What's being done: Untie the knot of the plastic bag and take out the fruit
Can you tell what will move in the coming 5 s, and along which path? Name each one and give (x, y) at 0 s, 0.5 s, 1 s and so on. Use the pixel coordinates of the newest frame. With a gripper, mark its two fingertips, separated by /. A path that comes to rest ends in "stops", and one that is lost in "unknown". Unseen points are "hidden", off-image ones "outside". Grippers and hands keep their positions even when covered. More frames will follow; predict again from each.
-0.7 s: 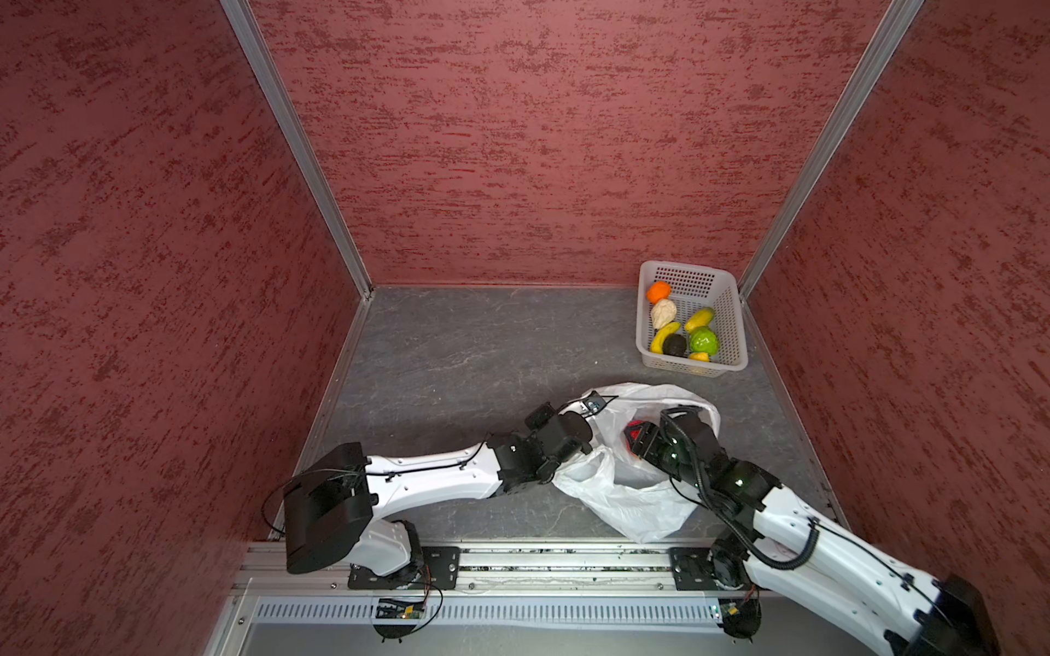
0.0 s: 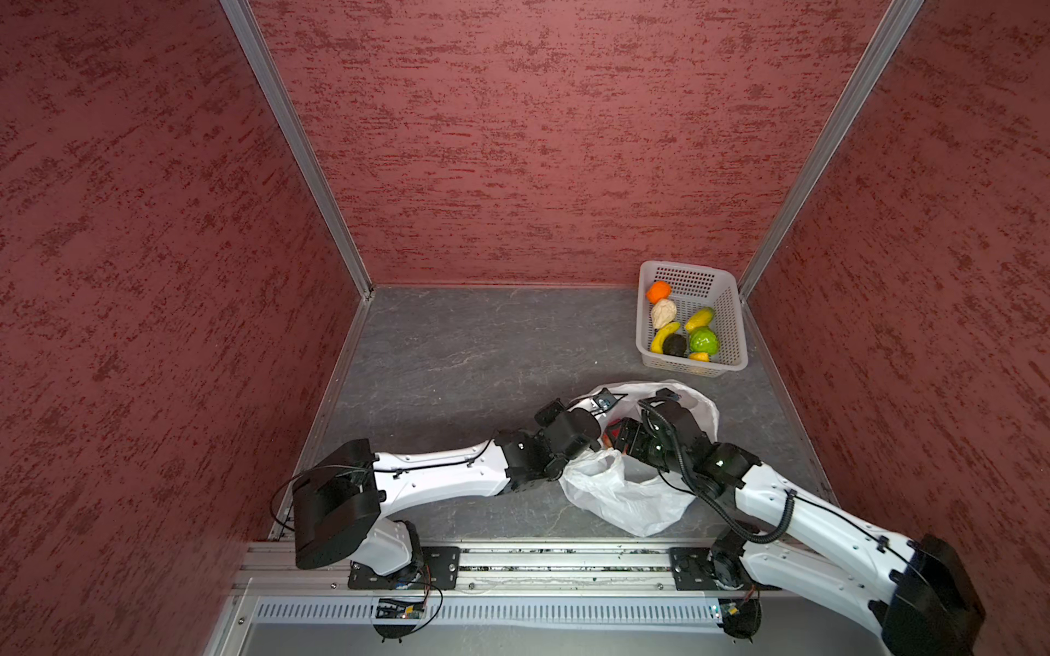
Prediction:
white plastic bag: (641, 454) (641, 453) (641, 453) (641, 453) (641, 449) (641, 450) (639, 450) (635, 449) (629, 447) (620, 442) (612, 438)
red apple: (615, 435) (615, 432) (615, 430) hidden hidden (623, 425) (628, 422) (639, 392) (656, 355) (668, 339) (668, 325)
robot's left gripper: (577, 402)/(577, 402) (580, 405)/(580, 405) (580, 405)/(580, 405) (580, 405)/(580, 405) (578, 407)/(579, 408) (578, 407)/(579, 408) (574, 403)/(574, 403) (568, 396)/(568, 396) (563, 397)/(563, 397) (543, 395)/(544, 395) (541, 396)/(541, 396)
robot's right gripper: (607, 430)/(637, 442) (607, 428)/(636, 442) (620, 425)/(634, 433) (608, 432)/(639, 450) (610, 423)/(628, 434) (618, 418)/(634, 431) (621, 419)/(637, 431) (626, 397)/(642, 408) (666, 335)/(682, 350) (685, 314)/(699, 330) (677, 307)/(697, 329)

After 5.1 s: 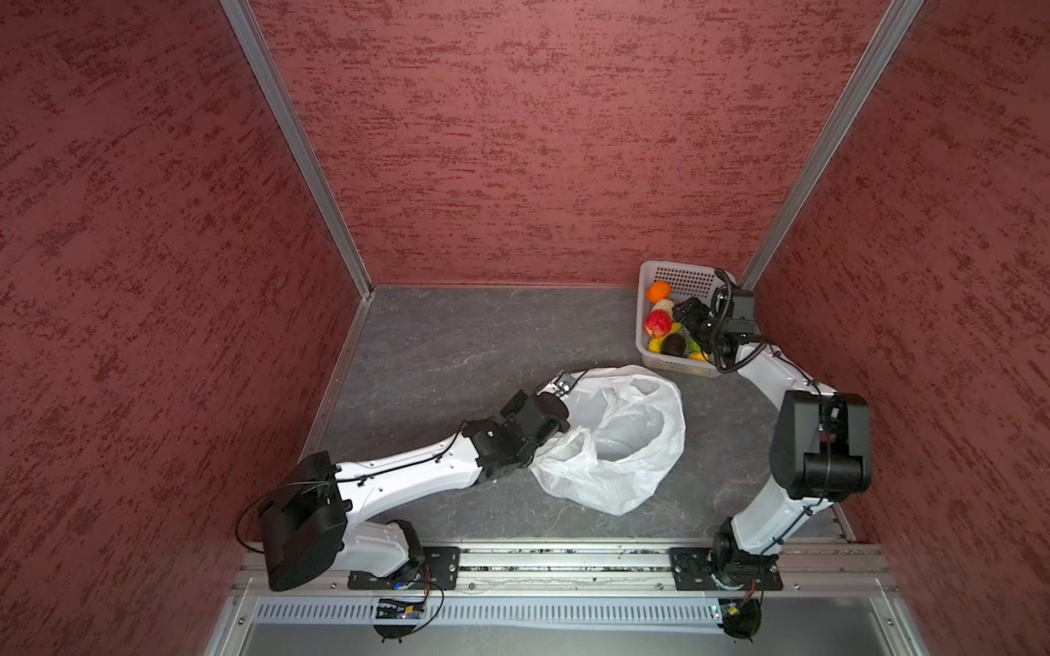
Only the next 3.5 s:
white plastic bag: (612, 438) (576, 417) (548, 364) (549, 356) (549, 349) stops
robot's left gripper: (540, 395)/(541, 396) (508, 369)/(509, 369) (490, 317)/(491, 317) (500, 314)/(534, 333) (463, 353)/(505, 364) (411, 376)/(454, 373) (404, 378)/(445, 374) (408, 370)/(447, 367)
robot's right gripper: (677, 306)/(698, 328) (681, 326)/(704, 348) (675, 363)/(701, 384) (670, 372)/(699, 391) (677, 374)/(713, 386) (690, 370)/(731, 377) stops

